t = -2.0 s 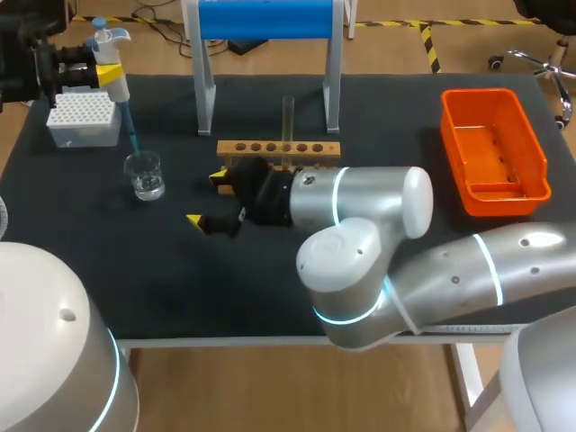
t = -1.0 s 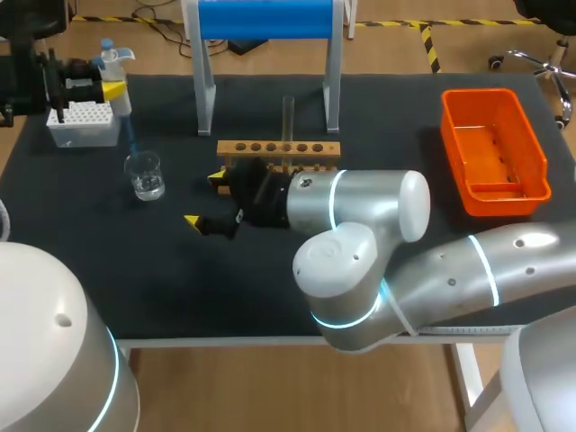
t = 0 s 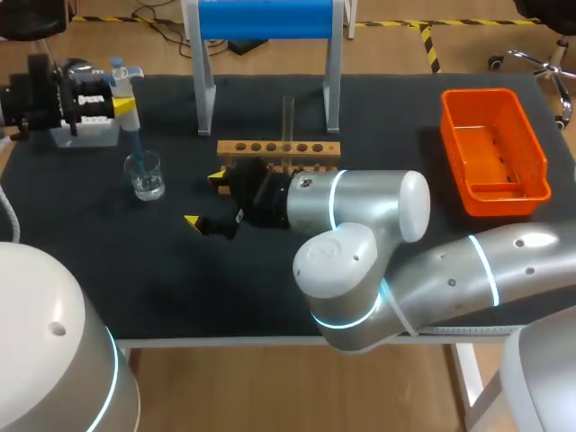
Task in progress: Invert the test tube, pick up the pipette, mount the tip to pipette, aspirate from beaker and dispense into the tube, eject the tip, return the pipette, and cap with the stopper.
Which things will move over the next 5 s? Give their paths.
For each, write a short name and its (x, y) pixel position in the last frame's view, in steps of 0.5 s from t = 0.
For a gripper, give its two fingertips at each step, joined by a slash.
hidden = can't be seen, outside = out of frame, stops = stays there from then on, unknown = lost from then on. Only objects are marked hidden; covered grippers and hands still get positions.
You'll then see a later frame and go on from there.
robot's right gripper: (185, 218)/(206, 183) (185, 218)/(206, 183) (185, 218)/(206, 183) (187, 208)/(207, 170) (197, 175)/(218, 134) (210, 124)/(230, 78) (192, 97)/(200, 50) (199, 100)/(196, 59) (195, 80)/(193, 59) (153, 43)/(153, 43) (118, 41)/(118, 41)

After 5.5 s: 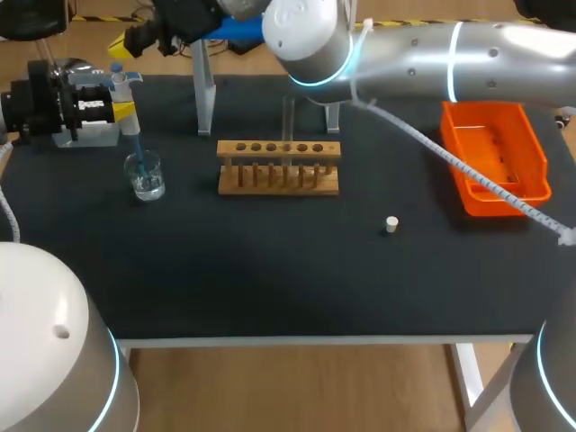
robot's right gripper: (109, 56)/(109, 56) (106, 60)/(106, 60) (106, 65)/(106, 65) (109, 72)/(109, 72) (110, 76)/(110, 76) (129, 53)/(128, 35) (227, 68)/(219, 31) (307, 95)/(300, 61) (312, 126)/(304, 91) (298, 130)/(292, 97) (295, 129)/(289, 96)

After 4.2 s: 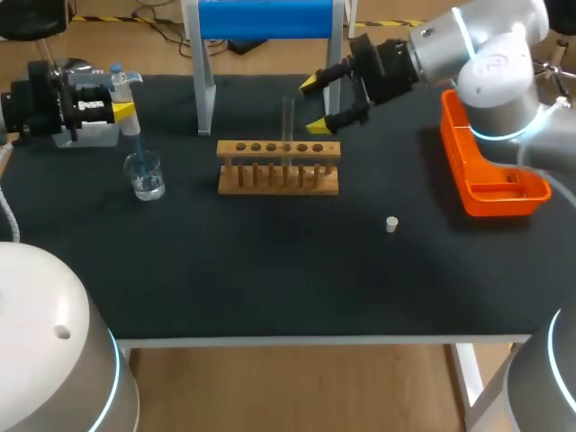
white and blue pipette with blue tip: (126, 116) (126, 116) (126, 116) (126, 116) (126, 116) (126, 116) (126, 116) (126, 116) (128, 111) (129, 105) (139, 77)
robot's left gripper: (131, 94)/(133, 104) (131, 94)/(133, 104) (131, 94)/(133, 104) (131, 94)/(133, 104) (131, 94)/(133, 104) (131, 94)/(133, 104) (131, 94)/(133, 104) (131, 94)/(133, 104) (131, 94)/(133, 104) (134, 86)/(136, 95) (135, 71)/(137, 80)
robot's right gripper: (305, 129)/(299, 95) (294, 129)/(289, 96) (295, 129)/(289, 96) (291, 131)/(285, 99) (286, 138)/(277, 106) (280, 139)/(272, 107) (285, 134)/(277, 102) stops

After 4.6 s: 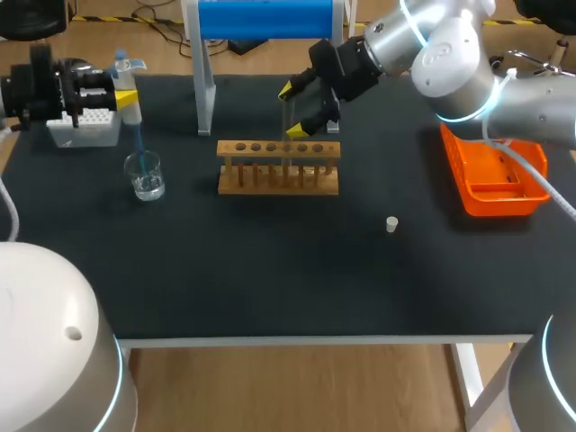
white and blue pipette with blue tip: (130, 104) (141, 70) (152, 35) (176, 5) (248, 0) (284, 0) (290, 0) stops
robot's left gripper: (134, 83)/(137, 92) (135, 66)/(137, 76) (136, 24)/(140, 34) outside outside outside outside outside outside outside outside

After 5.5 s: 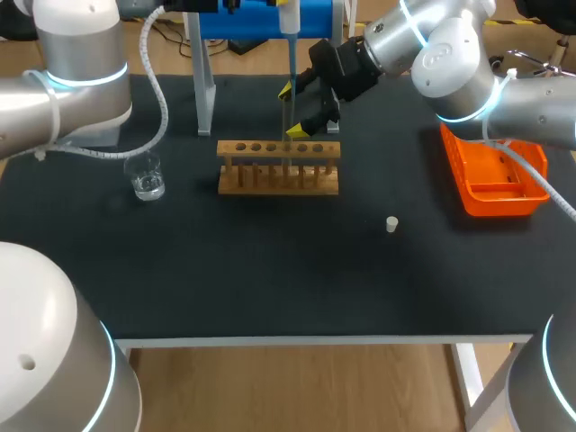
white and blue pipette with blue tip: (290, 10) (287, 3) (288, 1) (290, 4) (284, 7) (281, 3) (283, 1) (289, 0) (291, 0) (287, 3) (283, 5)

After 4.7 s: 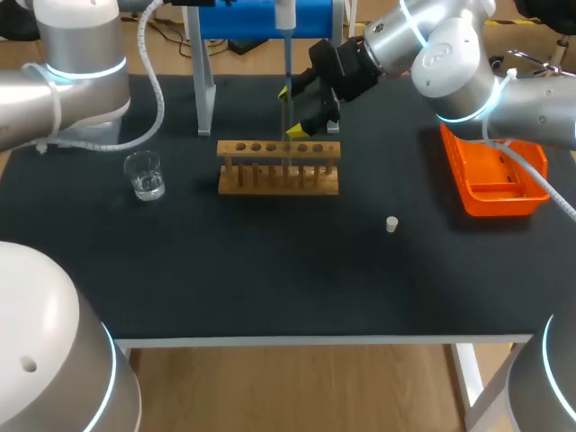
white and blue pipette with blue tip: (285, 5) (282, 4) (278, 3) (279, 5) (281, 8) (283, 11) (282, 16) (283, 22) (283, 27) (282, 32) (282, 36)
robot's left gripper: outside outside outside outside outside outside outside outside outside/(293, 6) (289, 3)/(292, 10) (288, 9)/(291, 16)

